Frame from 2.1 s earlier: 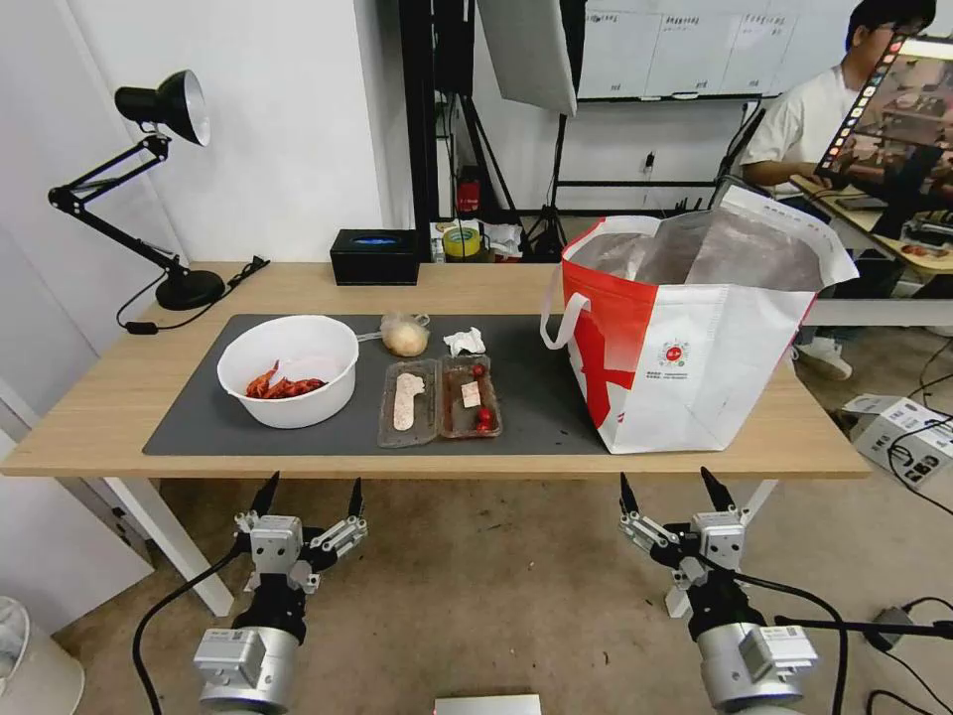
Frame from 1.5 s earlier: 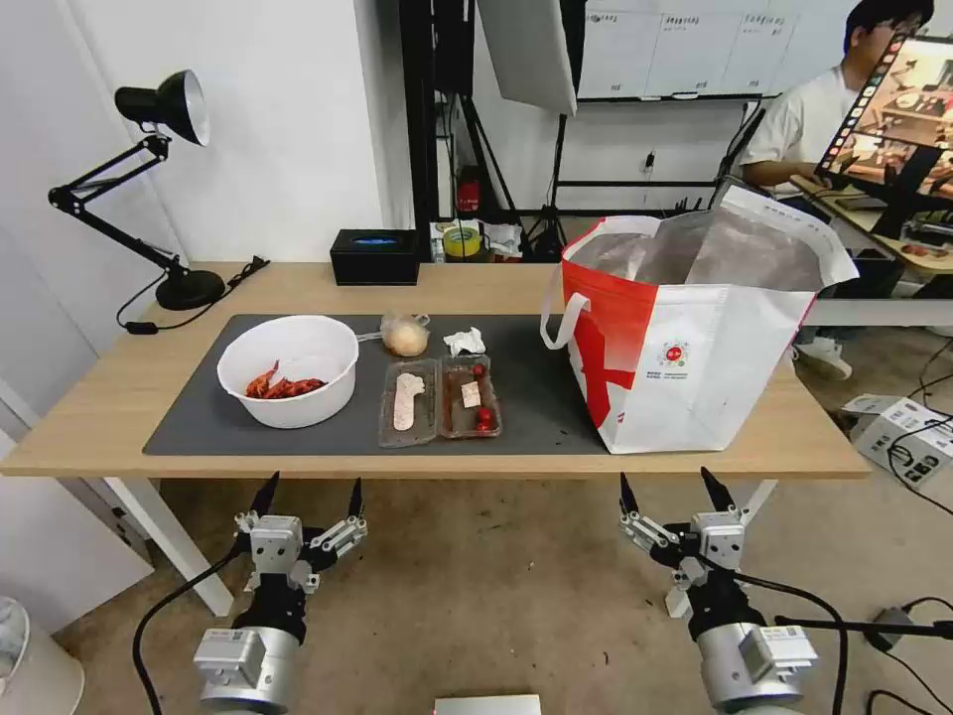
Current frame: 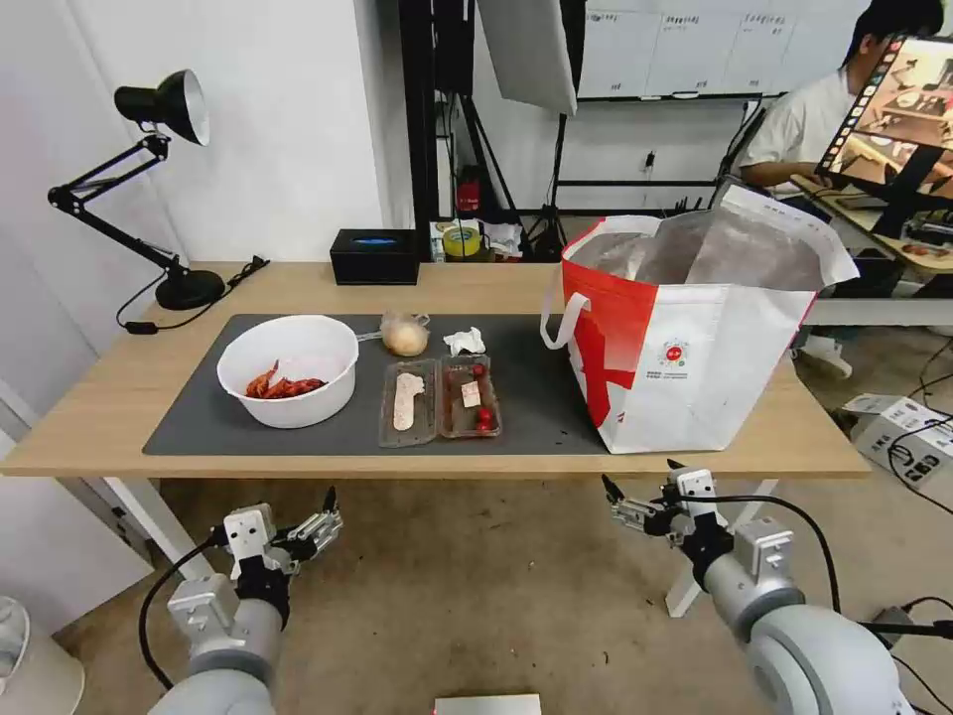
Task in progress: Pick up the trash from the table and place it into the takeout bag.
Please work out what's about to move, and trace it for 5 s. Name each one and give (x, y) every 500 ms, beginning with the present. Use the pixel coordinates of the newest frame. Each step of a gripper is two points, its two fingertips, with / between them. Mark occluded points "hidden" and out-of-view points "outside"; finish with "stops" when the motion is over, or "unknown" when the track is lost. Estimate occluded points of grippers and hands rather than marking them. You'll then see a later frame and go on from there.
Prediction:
robot's left gripper: (261, 507)/(333, 489) (267, 498)/(337, 480) (305, 472)/(350, 433) (330, 463)/(353, 410) (365, 456)/(384, 404) (398, 458)/(417, 408) (421, 459)/(441, 410) (434, 451)/(451, 402) (436, 443)/(454, 395) (434, 444)/(452, 396) (430, 430)/(443, 382)
robot's right gripper: (672, 465)/(606, 479) (667, 467)/(601, 482) (665, 468)/(599, 482) (668, 472)/(601, 486) (670, 476)/(603, 490) (670, 476)/(603, 489) (668, 478)/(602, 491) stops

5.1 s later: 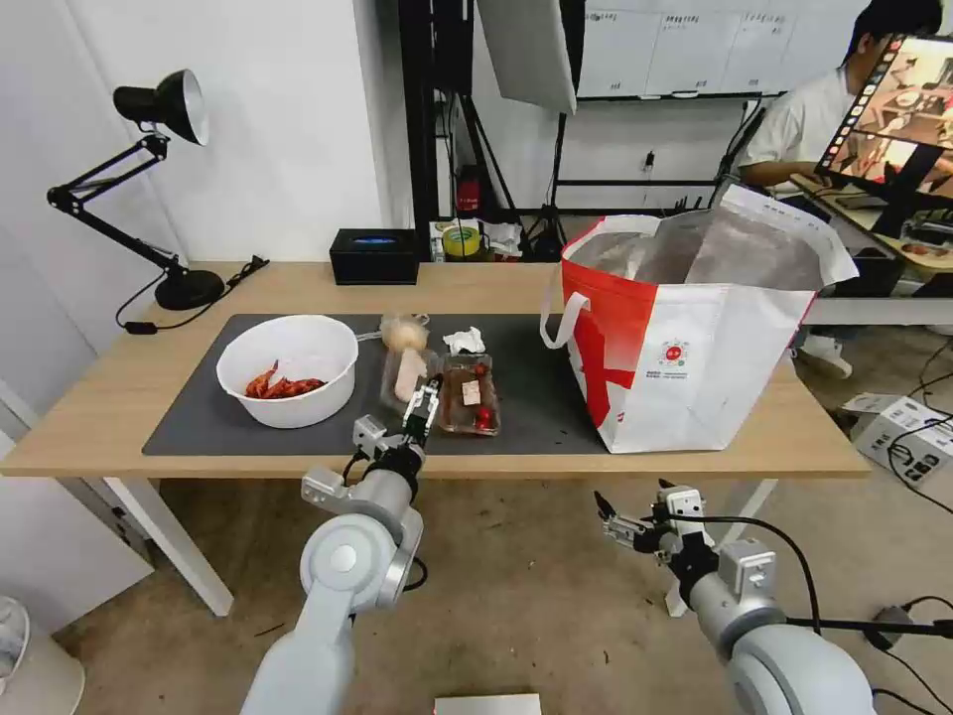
clear plastic food container: (444, 390) (468, 392) stops
robot's left gripper: (429, 425)/(442, 376) (429, 414)/(441, 365) (441, 399)/(456, 352) (444, 369)/(492, 364) (451, 387)/(473, 397) (461, 401)/(461, 401) stops
robot's right gripper: (663, 484)/(598, 496) (662, 488)/(597, 499) (663, 491)/(598, 502) (666, 488)/(600, 500) (663, 483)/(598, 496) (652, 474)/(589, 483) (619, 450)/(567, 448) (581, 422)/(542, 408) (553, 393)/(519, 369) (534, 390)/(496, 363) (514, 388)/(475, 364)

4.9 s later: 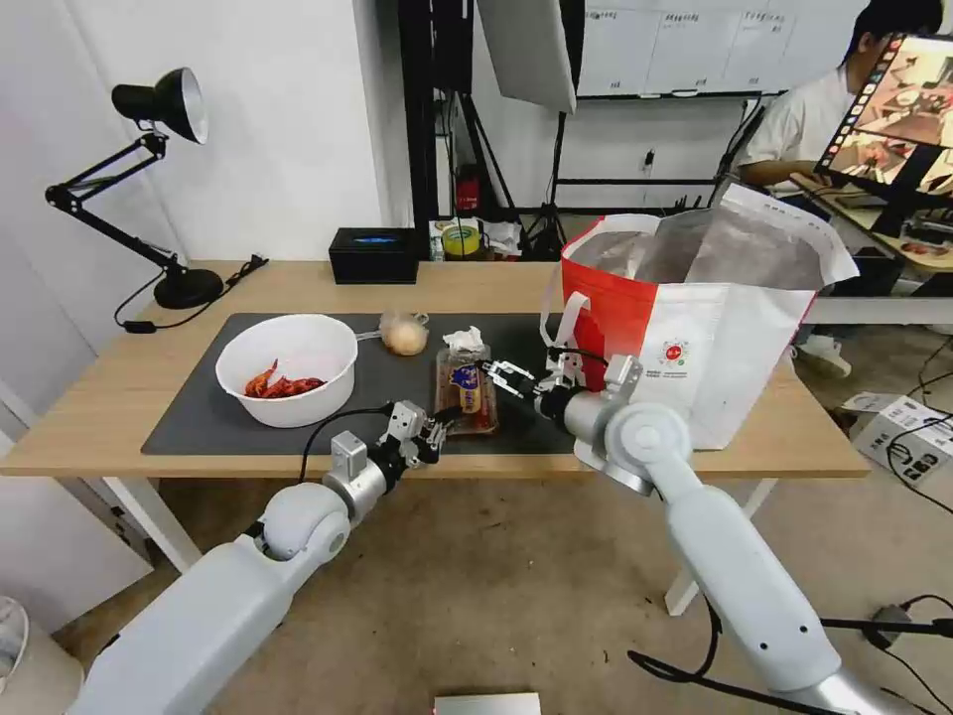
clear plastic food container: (466, 390) (466, 390) (466, 390) (466, 390) (464, 391) (462, 392) (461, 393) (459, 396) (458, 399) (464, 381) (486, 308)
robot's left gripper: (461, 408)/(461, 409) (461, 404)/(462, 404) (462, 403)/(462, 403) (463, 402)/(463, 402) (464, 403)/(464, 404) (464, 403)/(464, 403) (466, 401)/(466, 401) (461, 399)/(461, 400) (436, 400)/(436, 400) (405, 412)/(410, 415) (374, 423)/(410, 437)
robot's right gripper: (516, 390)/(478, 365) (504, 389)/(462, 367) (491, 397)/(449, 377) (484, 397)/(442, 377) (478, 395)/(436, 376) (473, 396)/(432, 378) (465, 397)/(448, 390) (460, 396)/(460, 396) (465, 396)/(465, 395) (460, 378)/(460, 378) (459, 343)/(458, 343)

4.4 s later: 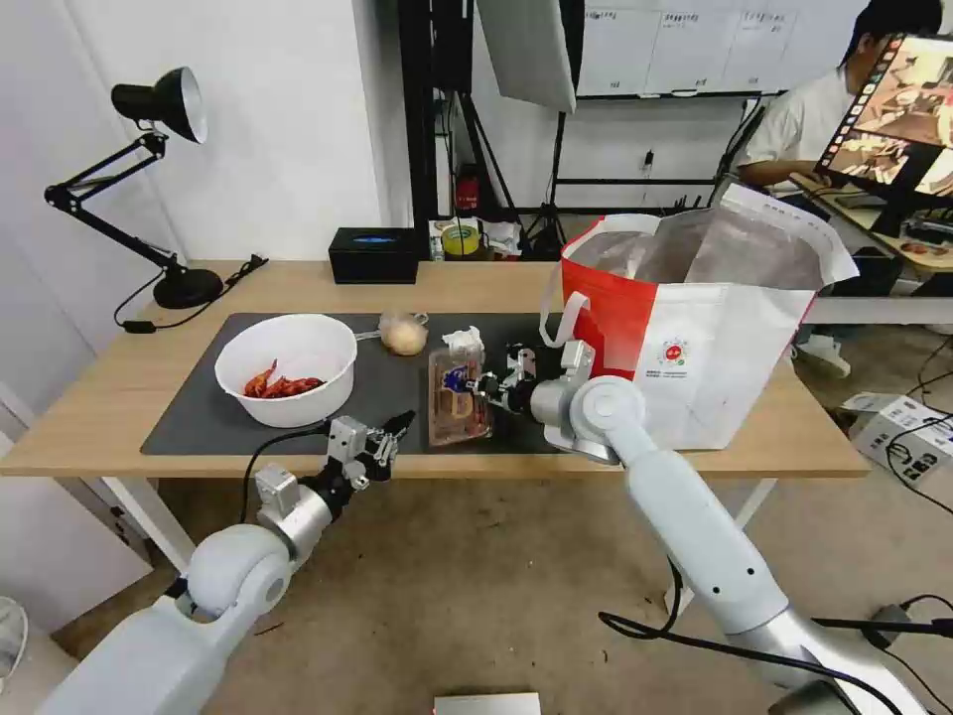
clear plastic food container: (460, 396) (482, 322) (504, 249) (543, 220) (594, 221) (645, 222) (625, 265) hidden hidden hidden hidden
robot's left gripper: (412, 413)/(412, 413) (381, 421)/(410, 431) (335, 436)/(393, 454) (330, 433)/(388, 451) (345, 425)/(402, 444) (348, 423)/(405, 443) (349, 420)/(406, 440) (349, 422)/(406, 442) (335, 422)/(394, 440) (324, 420)/(384, 436) (303, 425)/(364, 439)
robot's right gripper: (462, 384)/(462, 384) (460, 353)/(460, 352) (490, 251)/(490, 251) (615, 171)/(615, 171) (696, 168)/(696, 168) (677, 206)/(675, 205) (676, 225)/(649, 206) (672, 219)/(630, 188) (629, 219)/(578, 208) (607, 285)/(549, 305) (606, 380)/(550, 397)

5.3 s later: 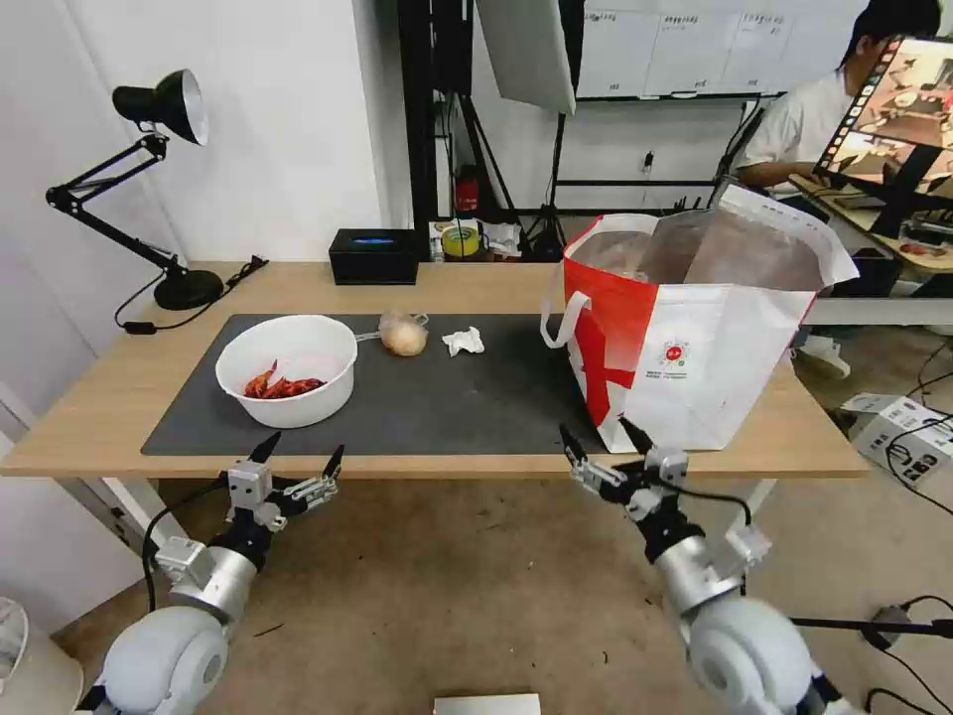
robot's left gripper: (282, 434)/(344, 445) (269, 457)/(332, 466) (264, 467)/(327, 474) (267, 466)/(330, 473) stops
robot's right gripper: (620, 417)/(562, 427) (633, 459)/(573, 464) (627, 466)/(568, 470) (621, 469)/(562, 473) (584, 432)/(526, 441) (500, 385)/(446, 401) (482, 341)/(427, 352) (493, 331)/(441, 337) (488, 327)/(438, 330) (491, 339)/(442, 340) (491, 346)/(443, 346)

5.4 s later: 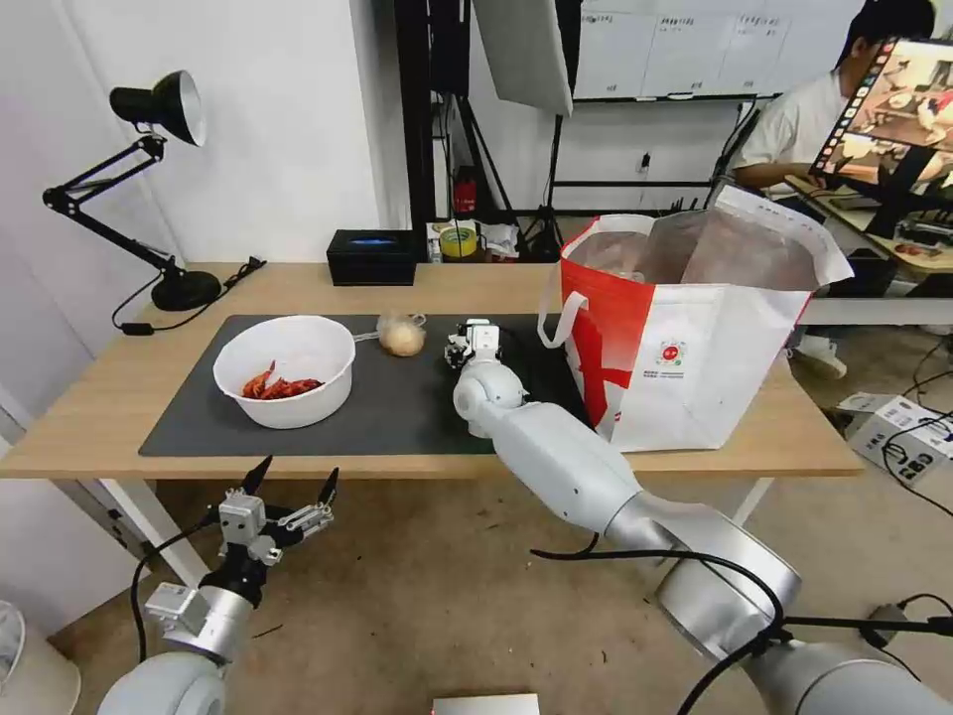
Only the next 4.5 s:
crumpled white tissue: (462, 340) (465, 335) (469, 335) (474, 329) (475, 290) (569, 207) (646, 191) hidden hidden hidden
robot's left gripper: (271, 459)/(337, 470) (274, 460)/(340, 471) (278, 467)/(344, 478) (281, 473)/(347, 484) (281, 476)/(347, 487) (280, 474)/(346, 486) (293, 467)/(358, 480) stops
robot's right gripper: (488, 350)/(453, 349) (477, 349)/(470, 349) (473, 350)/(472, 350) (476, 342)/(475, 342) (471, 306)/(471, 306) (559, 217)/(559, 217) (658, 199)/(658, 199) (674, 221)/(642, 216) (688, 233)/(621, 224) (658, 211)/(592, 202)

